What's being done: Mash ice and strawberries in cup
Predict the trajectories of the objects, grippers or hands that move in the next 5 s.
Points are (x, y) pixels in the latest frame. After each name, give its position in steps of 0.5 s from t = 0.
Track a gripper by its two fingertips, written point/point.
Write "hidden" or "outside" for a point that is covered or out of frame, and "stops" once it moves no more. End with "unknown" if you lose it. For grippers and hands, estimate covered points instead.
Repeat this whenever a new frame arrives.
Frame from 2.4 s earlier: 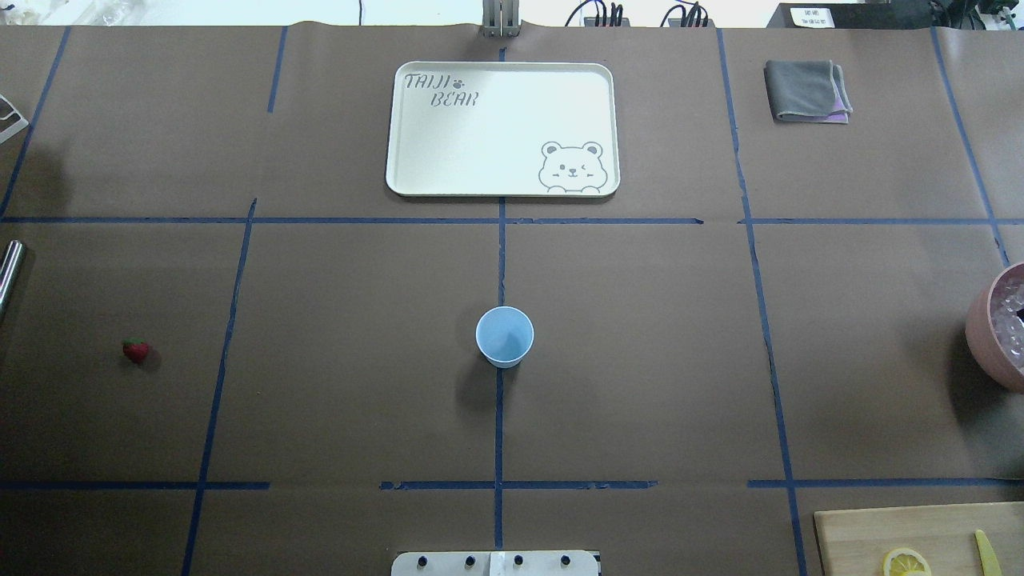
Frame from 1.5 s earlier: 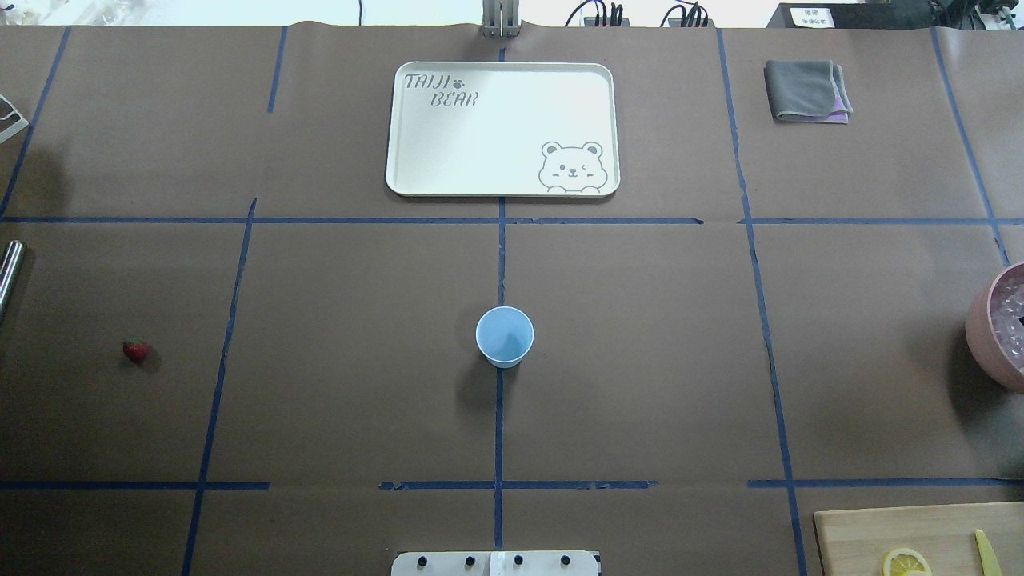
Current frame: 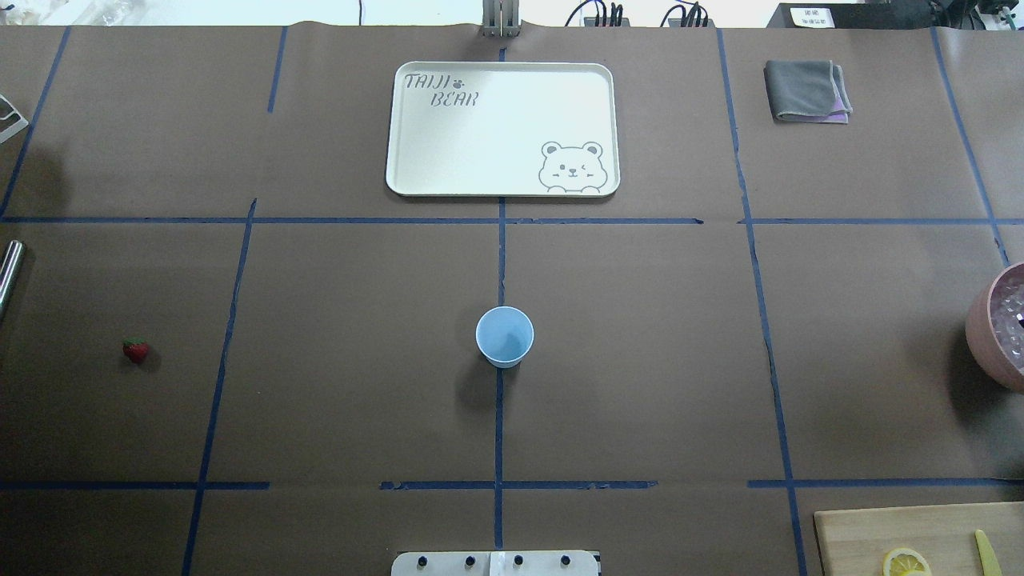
clear ice cube: (1018, 315) (1018, 262) (919, 207) (716, 240) hidden hidden hidden hidden hidden (498, 341) (498, 341)
robot's right gripper: outside outside (930, 216)/(943, 212) (719, 236)/(733, 235) (557, 305)/(573, 304) (504, 336)/(520, 334) (499, 337)/(516, 336) (499, 335)/(516, 333) (484, 331)/(527, 327) (483, 313)/(536, 310) (600, 257)/(673, 250)

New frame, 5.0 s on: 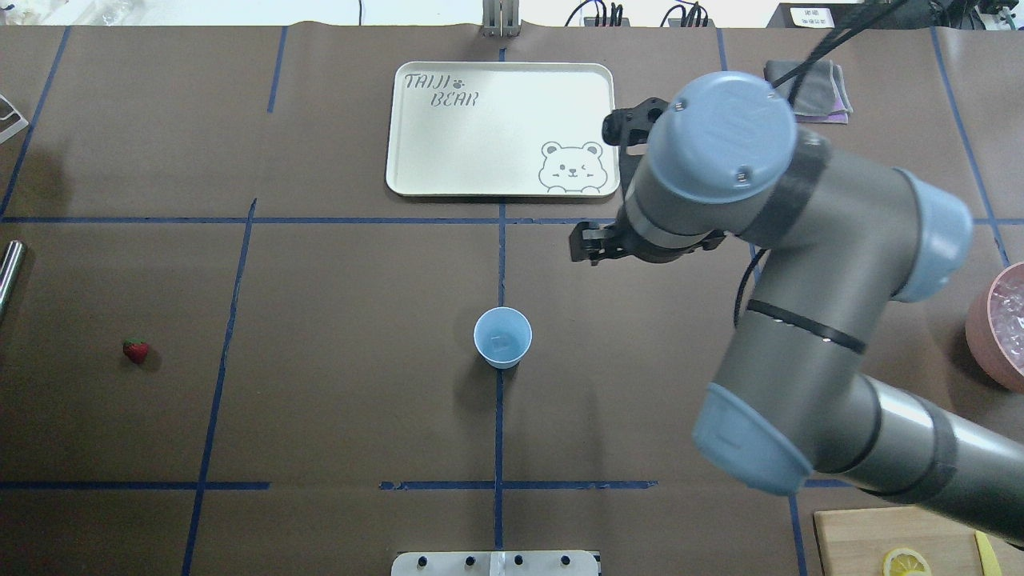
robot's right gripper: (597, 257)/(671, 251) (795, 220)/(873, 211) (988, 232)/outside outside outside outside outside outside outside outside outside

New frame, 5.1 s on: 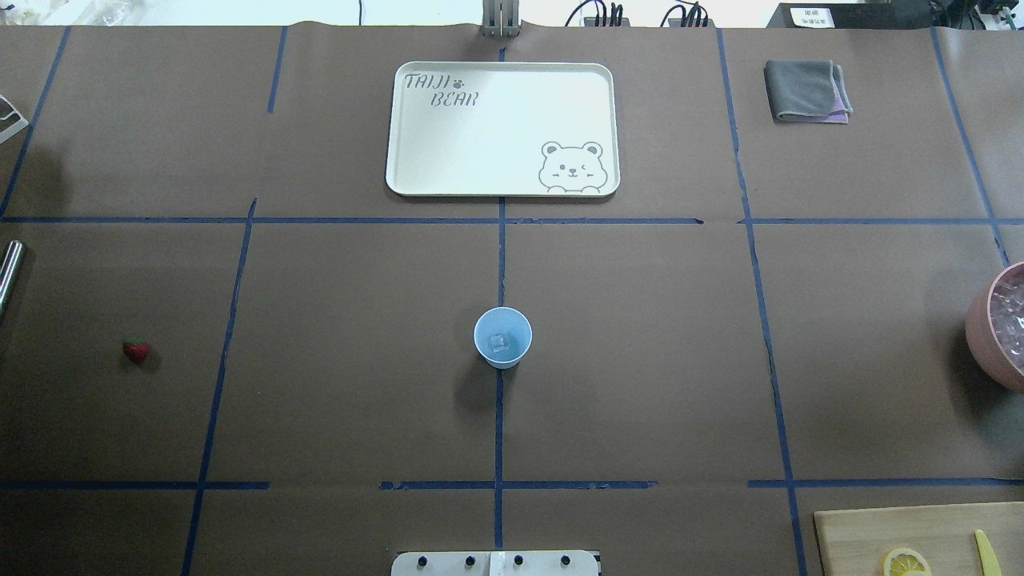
clear ice cube: hidden hidden hidden hidden hidden hidden (896, 181) (698, 240) (548, 301) (497, 336) (496, 337)
robot's right gripper: outside outside outside outside outside outside (929, 188)/(944, 184) (668, 228)/(685, 227) (524, 307)/(543, 307) (488, 330)/(506, 330) (488, 331)/(507, 331)

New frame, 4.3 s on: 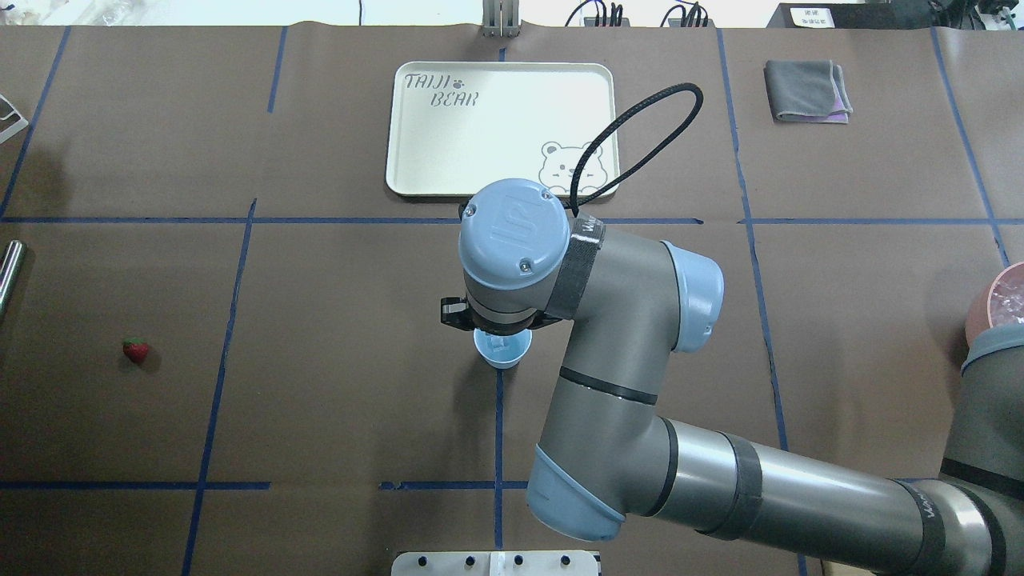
robot's right gripper: (492, 326)/(511, 326) (489, 331)/(506, 331) (480, 331)/(514, 330) (480, 322)/(525, 321) (588, 258)/(663, 256) (798, 246)/(873, 231) (994, 284)/outside outside outside outside outside

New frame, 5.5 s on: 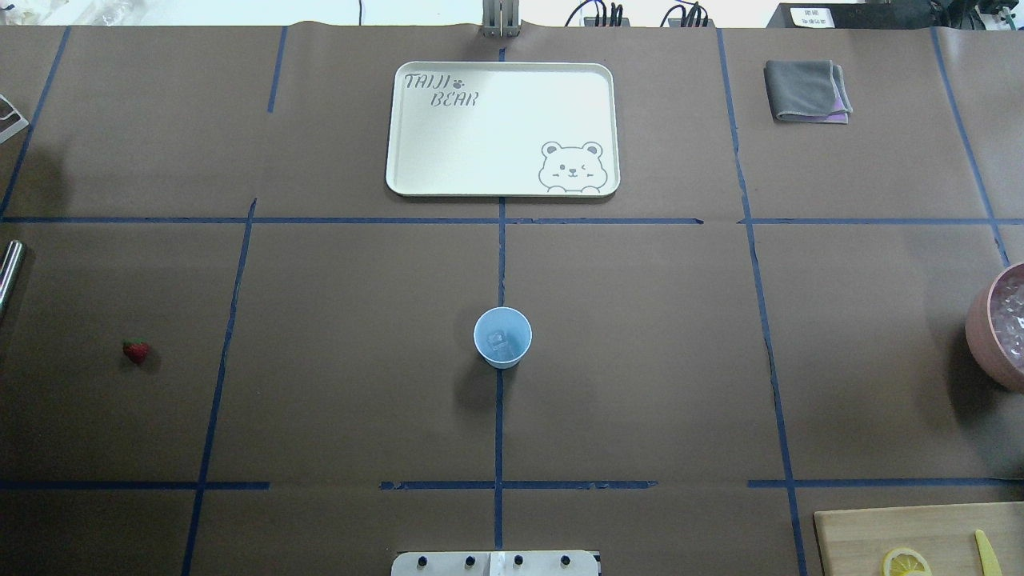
clear ice cube: hidden hidden hidden hidden hidden hidden (698, 230) (623, 264) (540, 302) (492, 329) (498, 336)
robot's right gripper: outside outside outside outside outside (958, 224)/(973, 220) (706, 226)/(724, 225) (550, 282)/(568, 283) (486, 312)/(503, 313) (484, 327)/(501, 328) (490, 332)/(507, 333)

